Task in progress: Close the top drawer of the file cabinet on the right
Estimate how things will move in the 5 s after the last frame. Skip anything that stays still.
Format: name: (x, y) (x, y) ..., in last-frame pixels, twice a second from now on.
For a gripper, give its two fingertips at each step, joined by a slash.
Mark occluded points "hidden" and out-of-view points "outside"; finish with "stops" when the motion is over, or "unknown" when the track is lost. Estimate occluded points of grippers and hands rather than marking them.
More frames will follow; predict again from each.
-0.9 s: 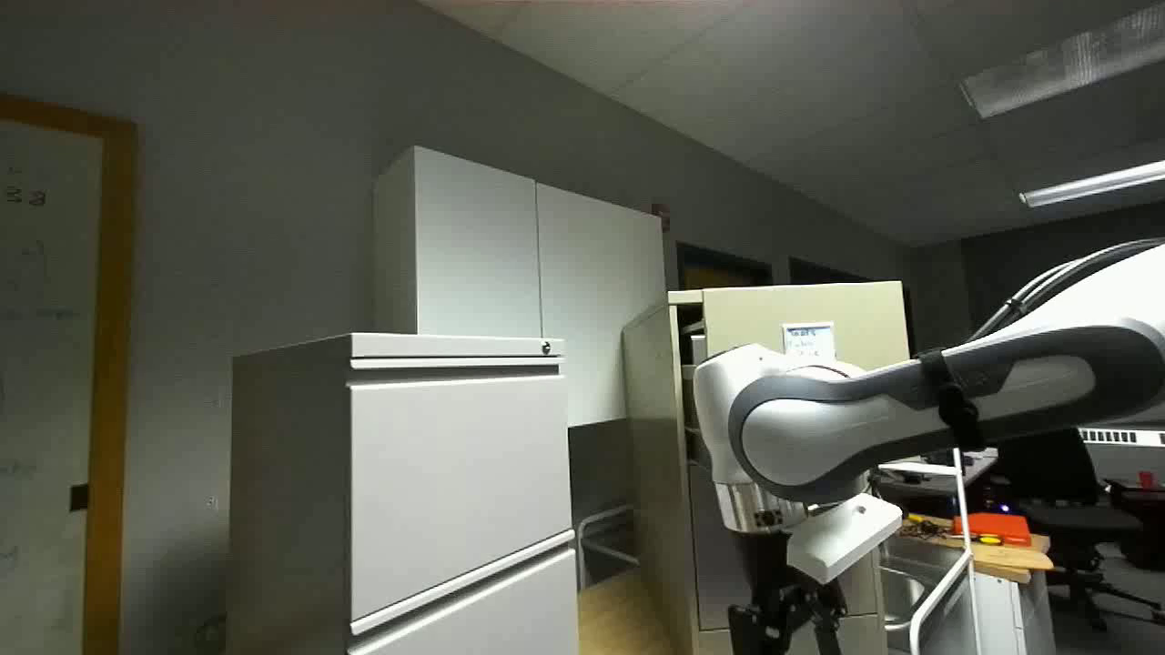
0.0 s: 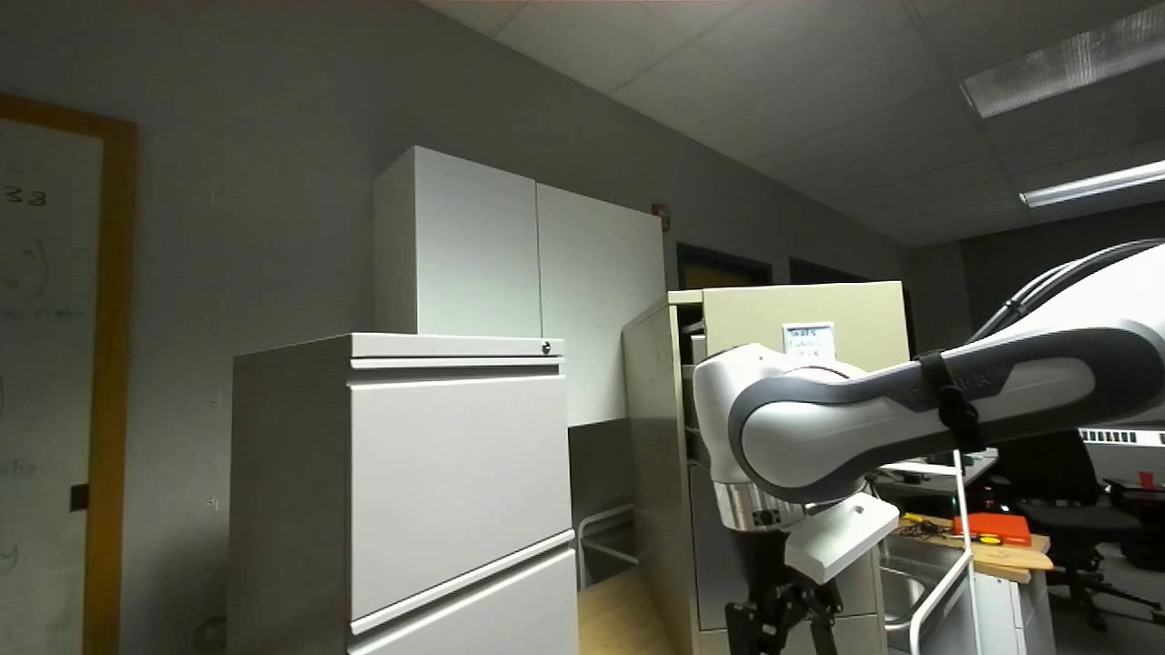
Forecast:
beige file cabinet drawer: (803, 378) (803, 378) (803, 378) (803, 378) (803, 378) (803, 378) (801, 378) (795, 377) (785, 375) (779, 374) (774, 372)
gripper: outside (772, 608)/(744, 636) (729, 521)/(728, 522) (750, 441)/(749, 441) (766, 410)/(766, 411) (749, 408)/(748, 408) (742, 410)/(742, 411) (736, 410)/(735, 410) (724, 409)/(724, 409) stops

